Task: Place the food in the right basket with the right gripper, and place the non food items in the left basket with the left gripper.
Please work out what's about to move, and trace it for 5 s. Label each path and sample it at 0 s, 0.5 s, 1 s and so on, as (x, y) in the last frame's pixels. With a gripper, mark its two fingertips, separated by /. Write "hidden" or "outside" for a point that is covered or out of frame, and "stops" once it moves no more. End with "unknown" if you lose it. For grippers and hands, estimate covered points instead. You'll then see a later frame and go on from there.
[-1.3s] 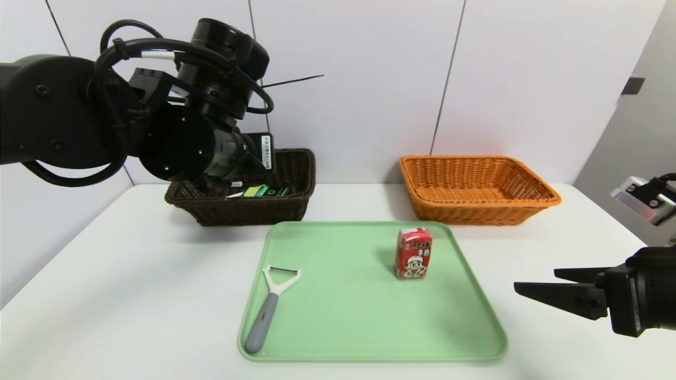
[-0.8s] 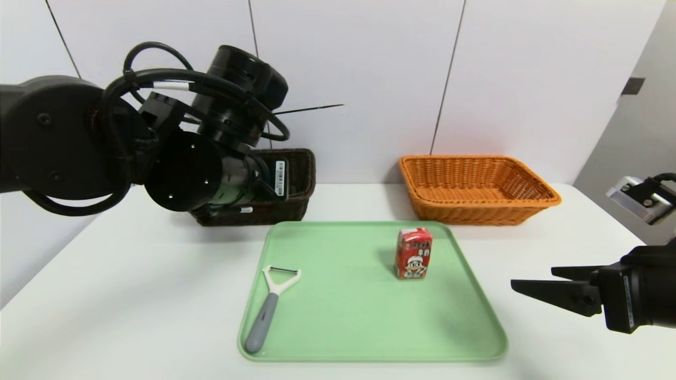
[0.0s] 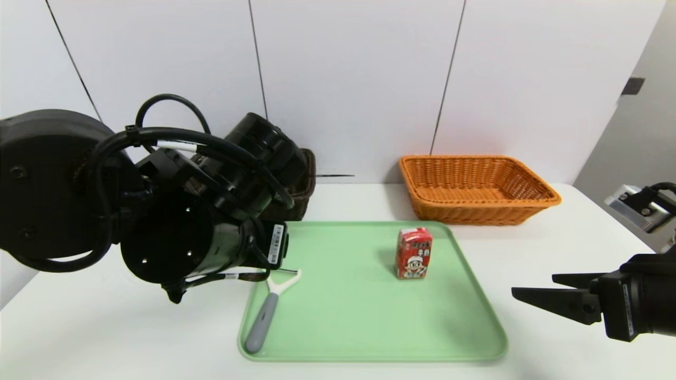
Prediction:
grey and white peeler: (270, 308) (270, 308) (270, 308) (270, 308) (270, 308) (270, 308) (270, 308) (270, 308) (279, 309) (284, 309) (289, 283)
left gripper: (232, 244)/(283, 251) (242, 264)/(297, 272) (251, 285)/(310, 293) (259, 302)/(321, 311) (257, 303)/(319, 312) (255, 303)/(317, 313) (254, 304)/(315, 314) (255, 305)/(315, 315) (268, 312)/(297, 315) (275, 313)/(292, 315) (279, 287)/(296, 290)

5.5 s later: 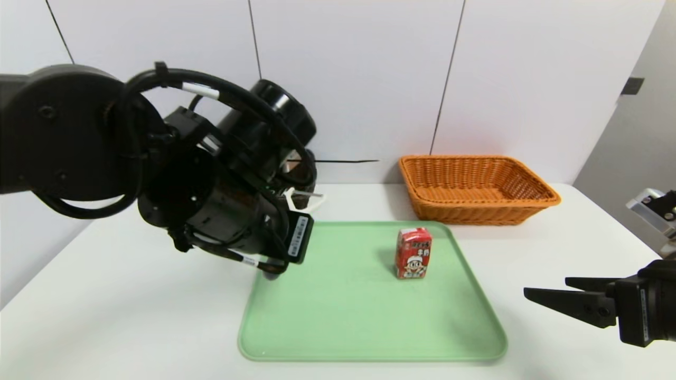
grey and white peeler: (288, 234) (272, 180) (256, 146) (250, 160) (251, 175) stops
left gripper: (278, 239)/(294, 243) (259, 184)/(271, 191) (243, 148)/(252, 157) (239, 161)/(247, 169) (229, 161)/(252, 181) (221, 131)/(254, 153) (205, 160)/(246, 176) (201, 225)/(238, 240) (200, 263)/(235, 280) (198, 272)/(235, 289) (199, 277)/(237, 294)
right gripper: (523, 291)/(564, 281) (524, 295)/(565, 284) (524, 300)/(564, 288) (523, 301)/(563, 289) (523, 301)/(563, 289) (525, 299)/(565, 288) (516, 285)/(557, 274) (485, 266)/(526, 254) (447, 259)/(490, 248) (411, 265)/(455, 254) (393, 263)/(439, 254)

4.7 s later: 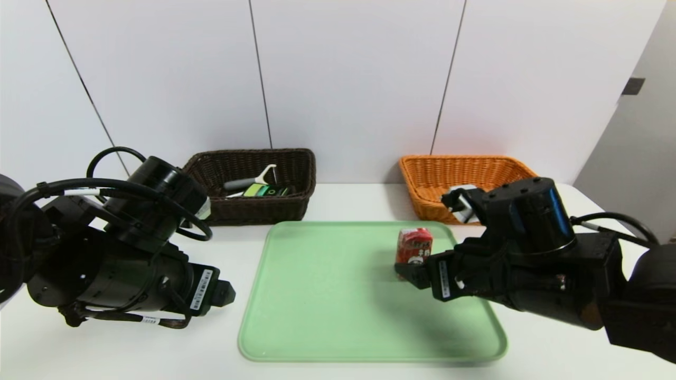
red milk carton: (413, 253) (413, 253) (413, 253) (413, 252) (411, 243) (412, 213) (440, 165) (481, 143) (500, 146) (499, 152) (485, 165)
left gripper: (198, 277)/(236, 293) (200, 277)/(239, 295) (201, 277)/(242, 296) (203, 278)/(244, 297) (203, 279)/(243, 298) (202, 279)/(242, 298) (210, 268)/(250, 286) (234, 243)/(277, 257) (254, 225)/(301, 236) stops
right gripper: (394, 267)/(439, 257) (393, 260)/(439, 252) (392, 254)/(439, 248) (395, 248)/(434, 244) (401, 237)/(428, 235) (401, 205)/(429, 204) (430, 161)/(457, 160) (471, 140)/(497, 141) (488, 143)/(514, 144) (484, 148)/(511, 149) (477, 156)/(508, 157)

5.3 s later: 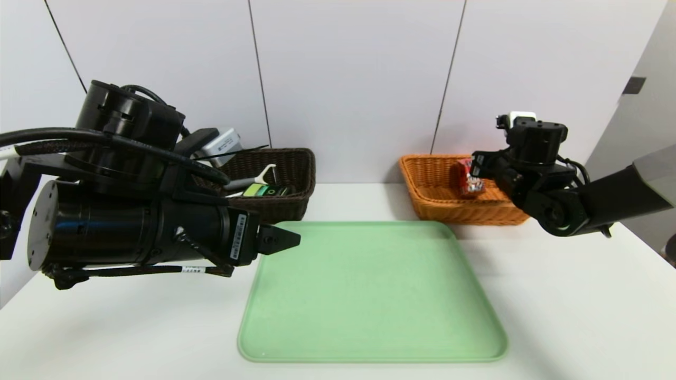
left gripper: (256, 229)/(302, 240) (252, 225)/(299, 235) (223, 208)/(273, 218) (160, 199)/(217, 220) (61, 240)/(115, 270) (0, 282)/(45, 313) outside outside outside outside outside
right gripper: (472, 156)/(510, 157) (471, 150)/(509, 150) (489, 138)/(525, 136) (532, 142)/(570, 141) outside outside outside outside outside outside outside

